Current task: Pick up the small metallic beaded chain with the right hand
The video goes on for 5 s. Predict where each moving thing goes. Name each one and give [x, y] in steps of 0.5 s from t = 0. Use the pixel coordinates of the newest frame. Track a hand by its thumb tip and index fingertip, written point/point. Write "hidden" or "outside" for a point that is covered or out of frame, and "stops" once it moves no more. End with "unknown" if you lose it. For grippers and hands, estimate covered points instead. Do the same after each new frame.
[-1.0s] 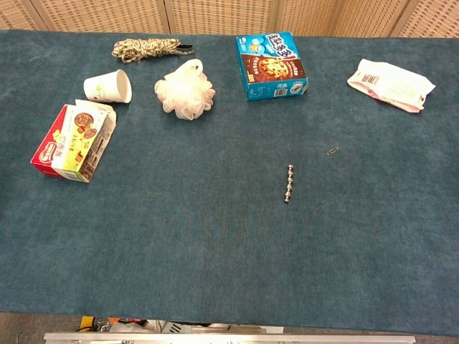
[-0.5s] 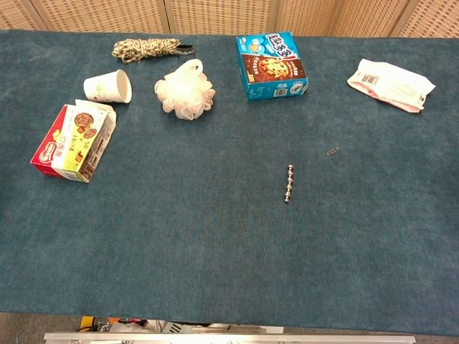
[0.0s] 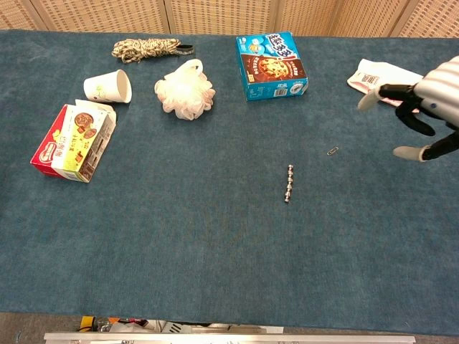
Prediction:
small metallic beaded chain: [289, 183] [289, 183] [289, 183] [289, 183] [289, 183] [289, 183] [289, 183] [288, 182] [287, 172] [303, 148] [325, 144]
five-fingered robot hand: [394, 151]/[360, 108] [322, 173]/[296, 154] [307, 191]/[290, 181] [301, 197]/[288, 189] [296, 196]/[285, 189] [295, 199]/[285, 192] [293, 199]/[284, 193] [290, 197]/[283, 192] [288, 186]/[283, 181] [304, 160]/[300, 154] [324, 151]/[322, 144]

